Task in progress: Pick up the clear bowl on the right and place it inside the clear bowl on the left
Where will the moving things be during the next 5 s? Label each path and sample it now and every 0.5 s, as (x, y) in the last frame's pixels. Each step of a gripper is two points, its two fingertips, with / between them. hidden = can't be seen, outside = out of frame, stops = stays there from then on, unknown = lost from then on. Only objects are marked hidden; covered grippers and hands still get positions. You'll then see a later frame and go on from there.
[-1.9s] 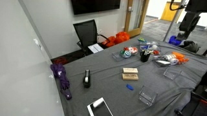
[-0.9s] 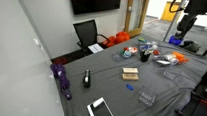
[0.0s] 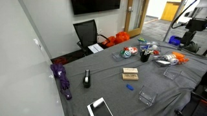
gripper: (183, 47)/(180, 49) (181, 53)/(178, 56) (181, 55)/(178, 59) (181, 55)/(177, 59) (177, 56)/(173, 60) (175, 61)/(171, 65) (174, 63)/(170, 68) (174, 67)/(170, 71) (173, 69)/(170, 74) (173, 70)/(169, 75) (171, 72)/(169, 76)

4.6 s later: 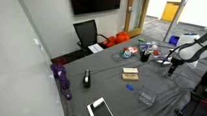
clear plastic bowl: (172, 73) (172, 73) (172, 73) (171, 72) (167, 70) (166, 69) (165, 69) (163, 71) (162, 72) (162, 73) (161, 74)
gripper: (173, 70)/(169, 76) (171, 73)/(169, 76) (170, 74)/(169, 74) (169, 72)/(169, 73) (165, 71)/(165, 71) (162, 70)/(162, 70) (163, 70)/(162, 70) (161, 72)/(161, 72) (160, 73)/(160, 74) (159, 74)/(159, 75) (158, 74)/(158, 75)

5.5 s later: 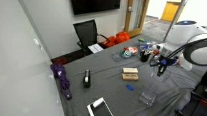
clear plastic bowl: (161, 74) (161, 75) (160, 77) (159, 80) (159, 84) (157, 87) (153, 89) (152, 89) stops
gripper: (158, 75)/(158, 75) (158, 75)/(158, 75) (157, 76)/(157, 76) (157, 80)/(157, 81) (157, 84)/(157, 84) (154, 88)/(154, 88) (150, 90)/(150, 90) stops

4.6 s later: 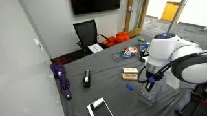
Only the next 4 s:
clear plastic bowl: (151, 90) (152, 91) (152, 93) (151, 94) (150, 95) (150, 95) stops
gripper: (148, 90)/(148, 91) (149, 91)/(149, 92) (150, 94)/(150, 95) (150, 96)/(150, 97) (147, 95)/(147, 96) (147, 96)/(147, 96) (146, 97)/(146, 97) (146, 97)/(144, 101) (148, 93)/(143, 103)

